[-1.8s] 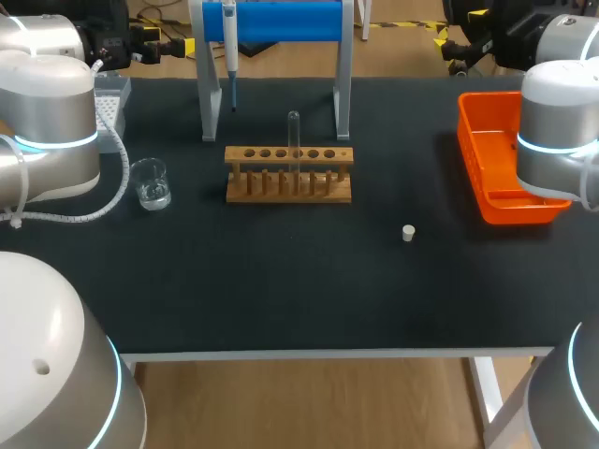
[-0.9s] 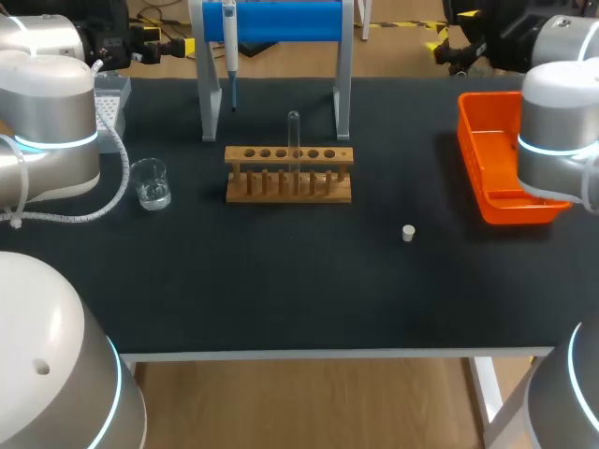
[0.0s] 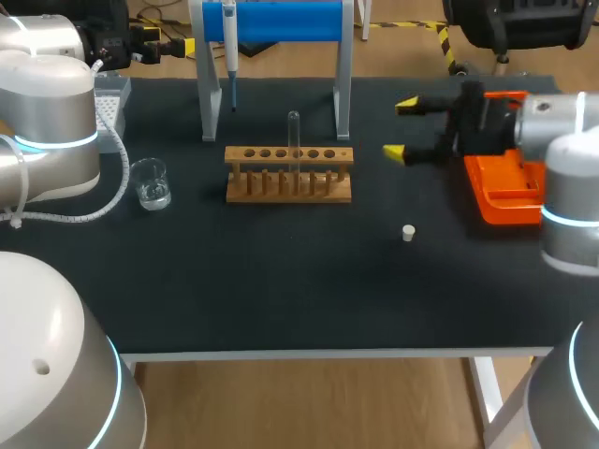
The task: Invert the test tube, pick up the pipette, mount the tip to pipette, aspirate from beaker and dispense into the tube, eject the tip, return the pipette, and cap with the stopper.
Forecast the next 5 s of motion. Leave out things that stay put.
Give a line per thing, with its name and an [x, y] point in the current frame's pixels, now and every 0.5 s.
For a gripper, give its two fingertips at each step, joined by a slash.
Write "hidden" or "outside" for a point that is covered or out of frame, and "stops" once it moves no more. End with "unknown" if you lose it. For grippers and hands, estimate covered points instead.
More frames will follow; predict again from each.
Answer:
robot's left gripper: [161, 32]/[191, 42] [161, 32]/[191, 42] [174, 41]/[204, 57] [198, 102]/[227, 126] [205, 128]/[234, 154] [224, 125]/[246, 155] stops
robot's right gripper: [381, 149]/[391, 113] [348, 169]/[359, 131] [347, 170]/[357, 132] [346, 170]/[357, 132] [346, 169]/[357, 132] [346, 170]/[357, 132] [346, 170]/[357, 132] [339, 161]/[348, 122] [316, 149]/[319, 116] [301, 146]/[299, 115] [294, 147]/[290, 117]

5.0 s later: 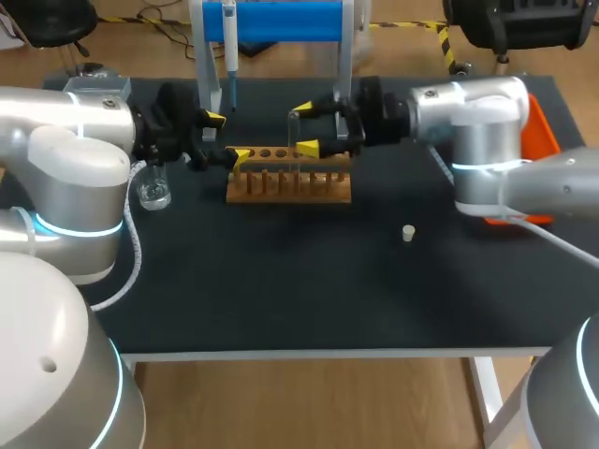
clear glass test tube: [294, 152] [294, 152] [294, 152] [295, 150] [296, 149] [296, 146] [296, 143] [297, 136] [297, 129] [297, 124] [311, 119]
robot's right gripper: [294, 147]/[290, 117] [288, 145]/[284, 116] [281, 146]/[277, 117] [279, 135]/[278, 126] [280, 134]/[279, 127] [281, 131]/[280, 124] [280, 126]/[279, 119] [280, 119]/[279, 112] [280, 112]/[279, 104] [281, 105]/[280, 98] [293, 102]/[292, 95]

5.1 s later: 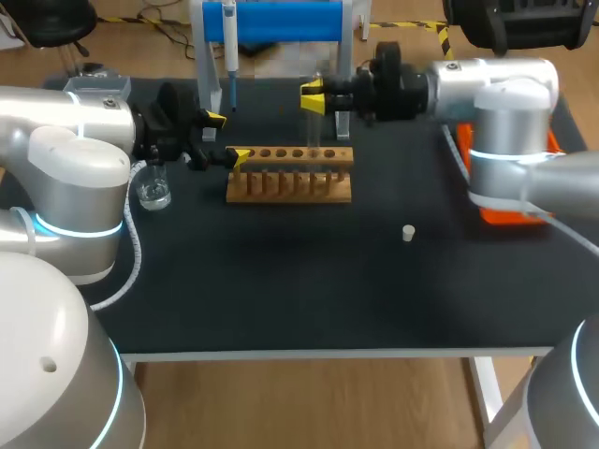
clear glass test tube: [314, 118] [319, 124] [318, 129] [319, 133] [330, 134] [336, 134] [339, 135] stops
robot's left gripper: [226, 123]/[248, 152] [226, 123]/[248, 152] [226, 123]/[248, 152] [226, 123]/[248, 152] [226, 123]/[248, 152] [226, 123]/[248, 152] [226, 123]/[248, 152] [226, 123]/[248, 152] [230, 114]/[251, 146] [234, 109]/[252, 154] [236, 108]/[249, 159]
robot's right gripper: [298, 100]/[297, 93] [304, 103]/[304, 96] [302, 100]/[302, 95] [299, 97]/[299, 99] [307, 98]/[308, 105] [314, 101]/[314, 109] stops

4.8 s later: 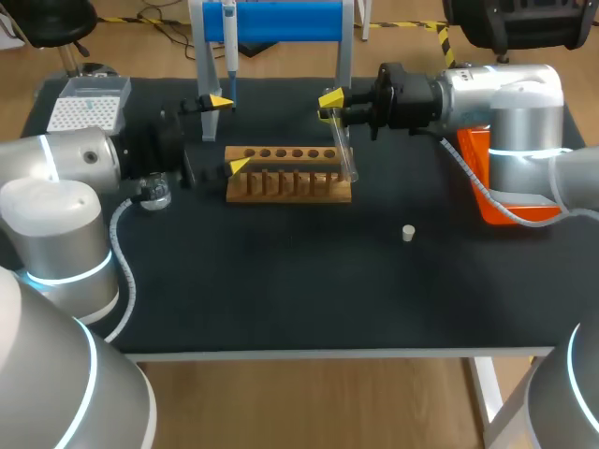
robot's left gripper: [233, 107]/[248, 157] [252, 119]/[262, 169] [278, 123]/[278, 167] [280, 124]/[280, 167] [313, 129]/[309, 170] [340, 129]/[335, 170] [356, 136]/[349, 174] [358, 137]/[352, 175] [358, 136]/[352, 172] [359, 145]/[355, 166] [358, 153]/[356, 162]

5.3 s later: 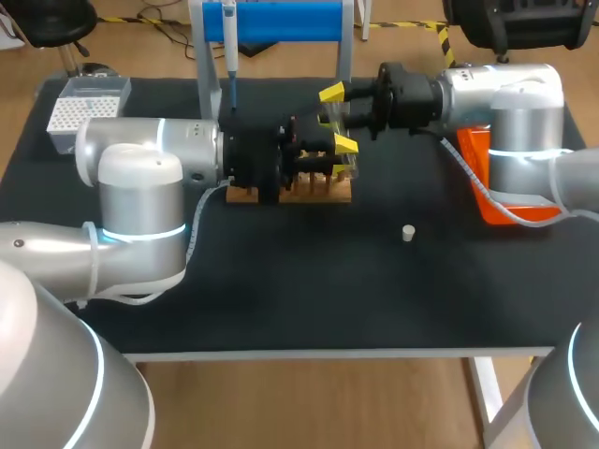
robot's left gripper: [358, 153]/[356, 162] [358, 153]/[356, 162] [358, 153]/[356, 162] [358, 153]/[356, 162] [358, 153]/[356, 162] [358, 153]/[356, 161] [358, 153]/[356, 161] [358, 153]/[356, 161] [358, 153]/[356, 161] [358, 153]/[356, 161] [349, 142]/[348, 152]
robot's right gripper: [317, 99]/[315, 118] [322, 85]/[318, 120] [354, 84]/[350, 98] [353, 92]/[350, 96] [354, 118]/[358, 101] [345, 154]/[359, 130] [342, 174]/[357, 146] [339, 183]/[354, 155] stops

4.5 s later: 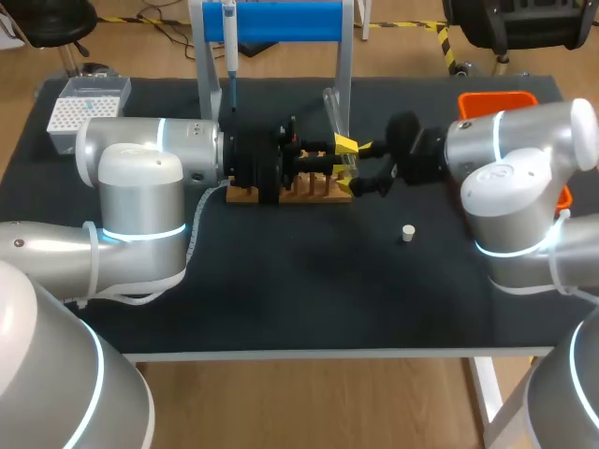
clear glass test tube: [341, 134] [336, 128] [332, 123] [328, 118] [318, 106] [318, 107] [303, 117] [300, 114] stops
robot's left gripper: [358, 153]/[356, 161] [349, 142]/[348, 152] [345, 124]/[344, 135] [334, 114]/[334, 126] [325, 103]/[325, 115] [324, 104]/[325, 115] [314, 94]/[315, 103] [313, 80]/[313, 87] [309, 82]/[310, 89] stops

